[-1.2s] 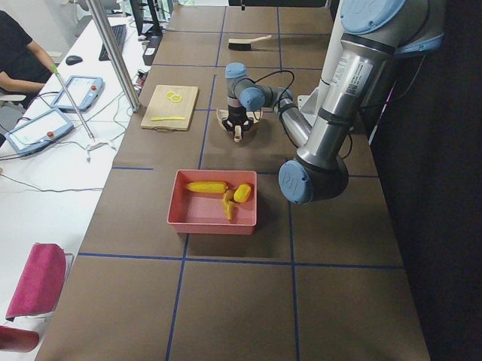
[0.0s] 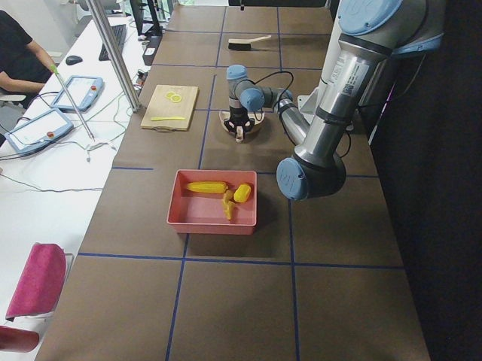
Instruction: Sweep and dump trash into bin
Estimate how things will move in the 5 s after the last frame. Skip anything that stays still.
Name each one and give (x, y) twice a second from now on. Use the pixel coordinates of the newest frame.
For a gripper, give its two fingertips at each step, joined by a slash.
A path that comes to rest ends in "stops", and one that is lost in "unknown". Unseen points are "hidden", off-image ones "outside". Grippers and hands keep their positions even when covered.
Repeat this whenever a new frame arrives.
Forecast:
robot's left gripper: (237, 138)/(244, 138) (237, 139)/(244, 139) (236, 138)/(246, 138) (230, 135)/(248, 134) (230, 134)/(250, 132) (214, 147)/(235, 142) (205, 200)/(225, 187) (210, 247)/(223, 224) (220, 255)/(223, 228) (217, 271)/(221, 243) (211, 274)/(215, 246)

